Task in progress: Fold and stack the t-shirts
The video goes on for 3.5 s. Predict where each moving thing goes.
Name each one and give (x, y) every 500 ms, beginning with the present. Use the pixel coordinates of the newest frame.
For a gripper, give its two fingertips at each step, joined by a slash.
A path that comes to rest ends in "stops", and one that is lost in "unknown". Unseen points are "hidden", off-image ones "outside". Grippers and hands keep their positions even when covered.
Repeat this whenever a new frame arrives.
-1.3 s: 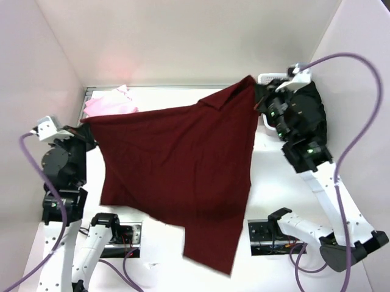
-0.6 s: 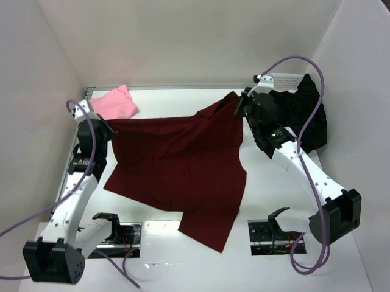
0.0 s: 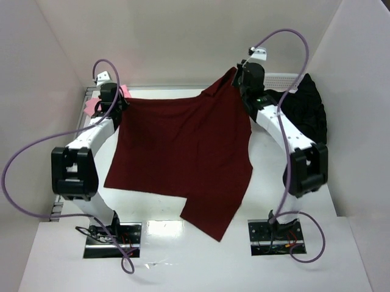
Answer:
dark red t-shirt: (187, 150) (185, 140) (185, 145) (185, 152) (185, 157) stops
left gripper: (129, 103)/(126, 105) (126, 97)/(123, 99) (124, 106)/(121, 108) (122, 115)/(119, 117) (122, 122)/(116, 124) (126, 119)/(110, 126) (128, 121)/(114, 126) (130, 123)/(118, 127)
right gripper: (233, 83)/(236, 85) (234, 81)/(237, 82) (235, 95)/(238, 97) (237, 110)/(240, 112) (236, 121)/(241, 123) (228, 119)/(241, 125) (219, 121)/(231, 125) (210, 123)/(222, 125)

